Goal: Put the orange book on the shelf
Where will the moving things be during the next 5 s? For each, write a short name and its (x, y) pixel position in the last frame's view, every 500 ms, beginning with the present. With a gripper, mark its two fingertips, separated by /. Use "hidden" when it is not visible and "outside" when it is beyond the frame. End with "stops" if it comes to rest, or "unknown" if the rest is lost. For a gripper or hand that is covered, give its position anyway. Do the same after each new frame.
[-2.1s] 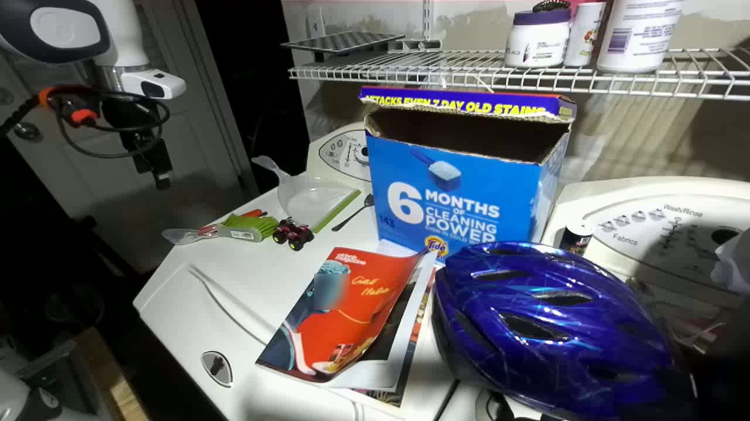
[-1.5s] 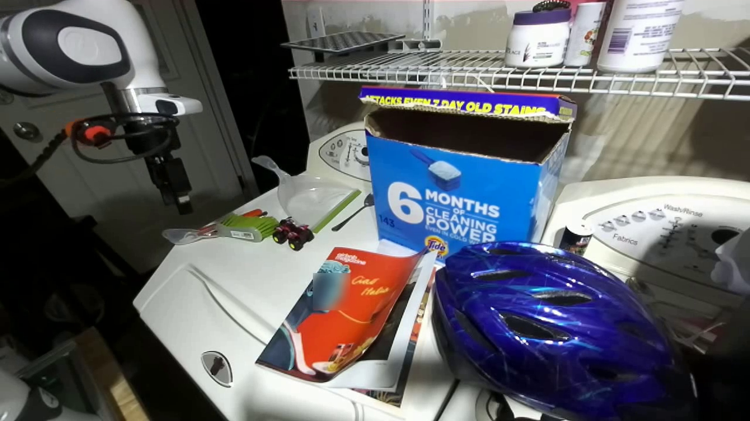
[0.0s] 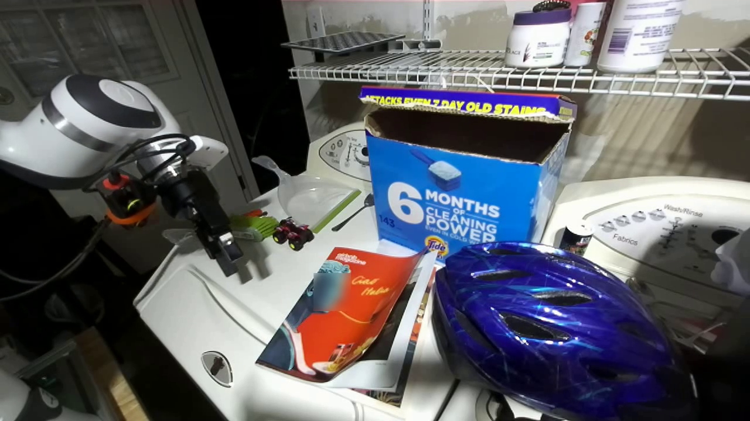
orange magazine: (348, 318) (348, 318) (348, 318) (348, 318) (348, 318) (351, 321) (354, 321) (351, 314) (349, 305) (344, 291) (336, 276)
gripper: (237, 256)/(234, 270) (261, 287)/(252, 304) (266, 309)/(254, 327) (271, 322)/(258, 342) (278, 326)/(265, 349) (285, 339)/(275, 354) (285, 351)/(283, 353) (285, 350)/(283, 352) (277, 329)/(275, 330) (271, 308)/(271, 309) (258, 281)/(258, 283)

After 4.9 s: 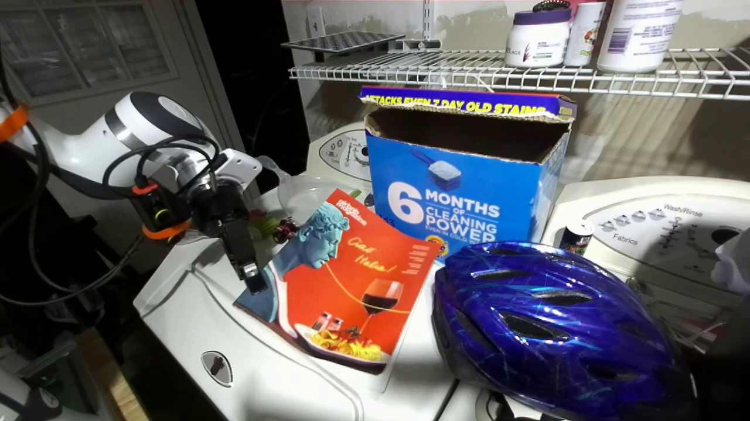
orange magazine: (340, 282) (327, 262) (312, 243) (302, 214) (293, 185) (271, 121) (268, 72) (267, 76) (267, 83) (268, 76) (275, 59)
detergent box lid: (469, 102) (469, 102) (469, 102) (469, 102) (469, 102) (469, 101) (476, 72) (474, 77) (471, 90) (469, 101) (469, 102)
gripper: (262, 289)/(262, 291) (244, 262)/(246, 266) (235, 241)/(237, 245) (223, 213)/(225, 217) (199, 173)/(203, 178) (164, 100)/(170, 107) (155, 16)/(163, 25) (152, 18)/(159, 26) (161, 61)/(165, 66) (182, 53)/(185, 57) (194, 47)/(196, 51)

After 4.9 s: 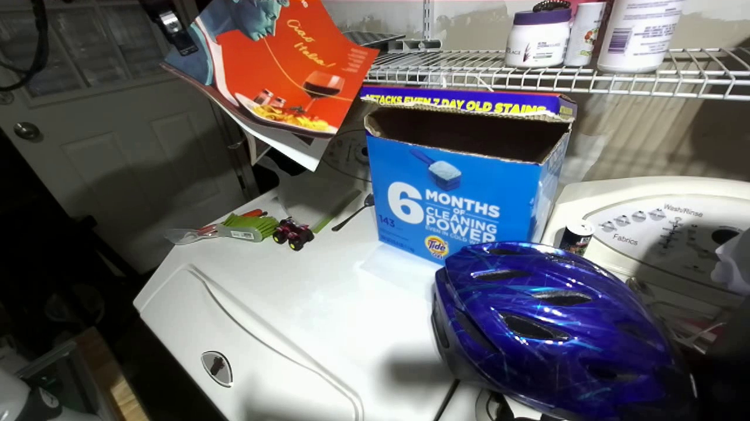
orange magazine: (274, 63) (279, 48) (291, 20) (328, 3) (362, 8) (365, 10) (377, 5) (383, 2) (391, 2) (404, 4) (418, 6)
gripper: (191, 49)/(194, 53) (197, 36)/(199, 39) (210, 4)/(212, 9) outside outside outside outside outside outside outside outside

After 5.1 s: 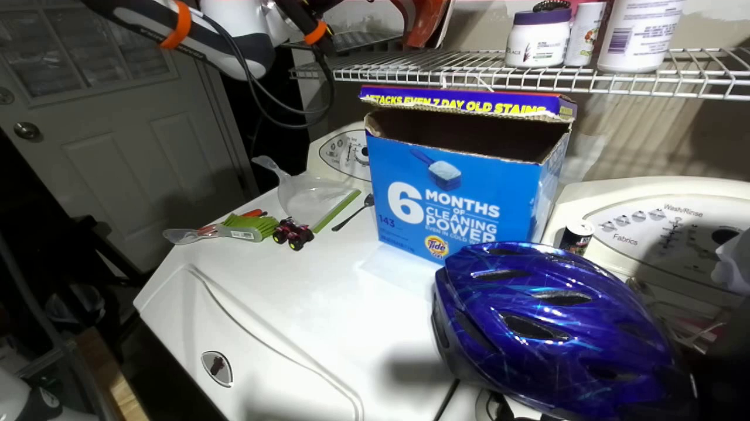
orange magazine: (420, 6) (432, 9) (441, 9) (441, 18) (437, 18) (433, 21) (433, 26) (434, 32) (429, 40) (418, 49) (414, 52)
gripper: outside outside outside outside outside outside outside (390, 3)/(390, 8) (385, 31)/(384, 36) (375, 59)/(374, 64) (371, 68)/(369, 72)

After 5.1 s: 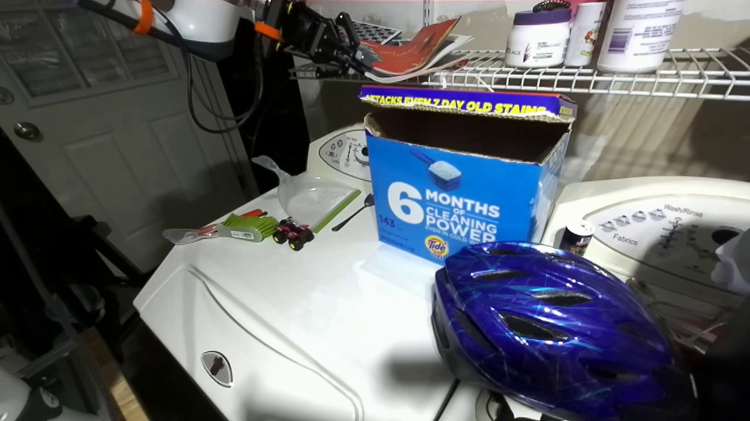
orange magazine: (414, 53) (410, 54) (409, 53) (412, 53) (416, 53) (421, 54) (430, 55) (436, 55) (445, 54) (444, 54) (439, 54)
gripper: (371, 68)/(369, 72) (368, 66)/(366, 70) (364, 57)/(362, 61) (358, 45)/(356, 49) (367, 51)/(365, 55) (374, 49)/(372, 54) (381, 47)/(379, 52) (384, 49)/(383, 53) (394, 44)/(392, 49) (404, 26)/(393, 56) (403, 12)/(385, 60)

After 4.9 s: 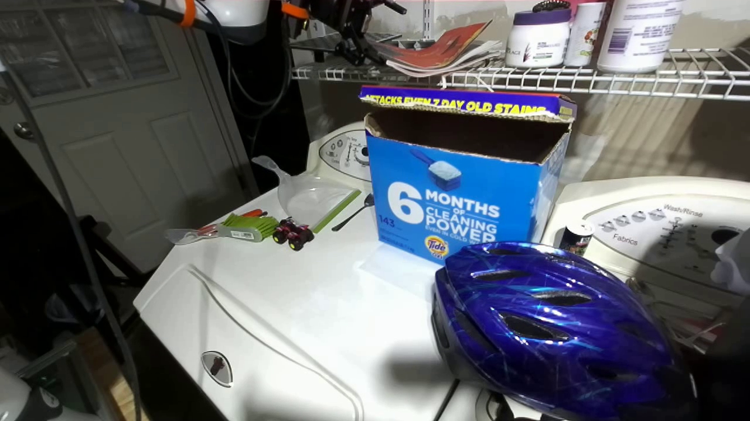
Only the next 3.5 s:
gripper: (403, 12)/(385, 60) (401, 18)/(379, 66) (397, 19)/(370, 66) (390, 13)/(358, 57) (377, 19)/(340, 56) (385, 19)/(344, 52) outside/(346, 25) outside/(335, 25)

